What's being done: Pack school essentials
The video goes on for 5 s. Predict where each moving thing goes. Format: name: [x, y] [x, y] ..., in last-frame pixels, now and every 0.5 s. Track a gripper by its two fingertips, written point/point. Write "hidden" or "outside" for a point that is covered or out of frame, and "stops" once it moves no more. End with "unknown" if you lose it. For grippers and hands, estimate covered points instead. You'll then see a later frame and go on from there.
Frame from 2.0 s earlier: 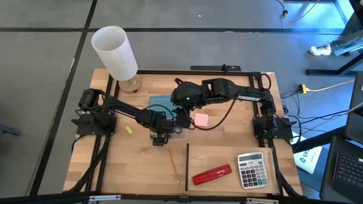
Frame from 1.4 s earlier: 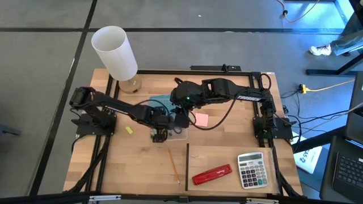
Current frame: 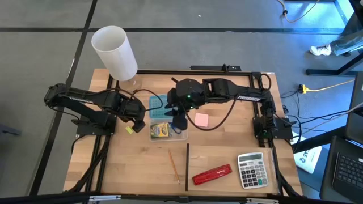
robot's left gripper: [131, 115]/[141, 125] [131, 115]/[141, 125] [131, 114]/[141, 124] [131, 114]/[141, 124] [134, 115]/[144, 124] [135, 115]/[145, 124] [136, 115]/[146, 124] [136, 116]/[147, 124] [137, 115]/[147, 124] [137, 115]/[147, 124] [142, 114]/[150, 125]
robot's right gripper: [165, 114]/[165, 108] [186, 98]/[189, 93] [193, 104]/[196, 100] [193, 103]/[196, 100] [194, 100]/[197, 96] [196, 105]/[199, 102] [199, 108]/[202, 104] [198, 104]/[200, 100] [198, 99]/[200, 95] stops

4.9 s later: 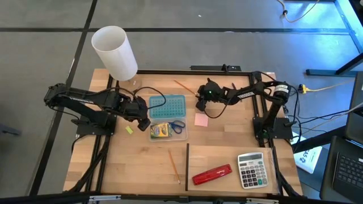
robot's left gripper: [138, 114]/[148, 124] [145, 114]/[153, 125] stops

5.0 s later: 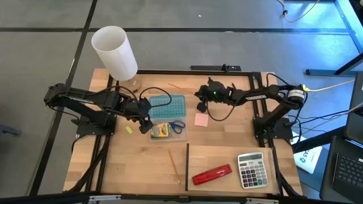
orange pencil: [182, 89] [176, 98] [170, 109] [168, 119] stops
robot's left gripper: [146, 114]/[153, 125] [146, 115]/[152, 126] [146, 116]/[152, 129] [145, 115]/[150, 128] [145, 116]/[150, 130] [146, 117]/[150, 131] [146, 117]/[150, 131] [145, 117]/[149, 130] [135, 117]/[144, 127] [134, 119]/[144, 127] [134, 121]/[144, 129]
robot's right gripper: [195, 95]/[195, 94] [188, 102]/[188, 101] [185, 111]/[185, 110] [182, 119]/[182, 118] [181, 123]/[181, 122] [181, 123]/[181, 123] [181, 124]/[181, 122] [180, 120]/[180, 117] [179, 111]/[180, 108] [178, 111]/[179, 108] [176, 123]/[177, 120]

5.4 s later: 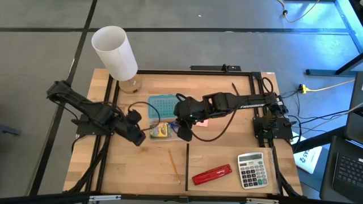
robot's left gripper: [135, 128]/[145, 138] [138, 140]/[149, 147] [143, 155]/[156, 158] [159, 159]/[171, 162] [158, 156]/[170, 162] [146, 151]/[159, 156] [144, 153]/[157, 157] [145, 153]/[157, 158] [153, 154]/[165, 157] [155, 155]/[166, 159] [159, 159]/[170, 162]
robot's right gripper: [176, 123]/[177, 120] [176, 123]/[176, 120] [181, 123]/[181, 121] [181, 123]/[181, 121] [181, 132]/[180, 129] [176, 131]/[176, 130] [172, 134]/[172, 133] [180, 126]/[180, 125] [185, 124]/[184, 122] [184, 124]/[184, 123] [185, 132]/[185, 131]

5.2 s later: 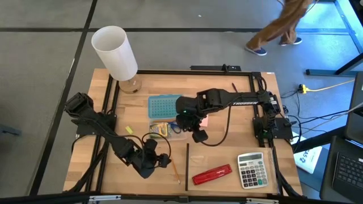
robot's left gripper: [160, 158]/[171, 160] [161, 158]/[172, 159] [163, 156]/[175, 156] [166, 157]/[179, 156] [164, 160]/[178, 158] [166, 158]/[180, 155] [166, 157]/[180, 153] [166, 157]/[179, 153] [161, 157]/[174, 154] [149, 156]/[163, 155] [135, 158]/[149, 162]
robot's right gripper: [184, 132]/[184, 131] [178, 132]/[178, 131] [175, 131]/[174, 130] [174, 131]/[173, 130] [173, 131]/[172, 130] stops

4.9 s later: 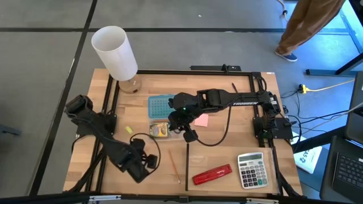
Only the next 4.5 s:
robot's left gripper: [138, 157]/[152, 160] [132, 159]/[143, 168] [132, 156]/[142, 168] [131, 153]/[141, 165] [131, 153]/[141, 165] [132, 152]/[142, 164] [133, 152]/[143, 163] [121, 145]/[136, 150] [126, 138]/[142, 140] [128, 137]/[143, 134]
robot's right gripper: [170, 131]/[170, 129] [170, 131]/[170, 129] [170, 134]/[169, 132] [168, 131]/[168, 131] [176, 132]/[176, 132] [180, 134]/[181, 131] [181, 132]/[183, 126] stops

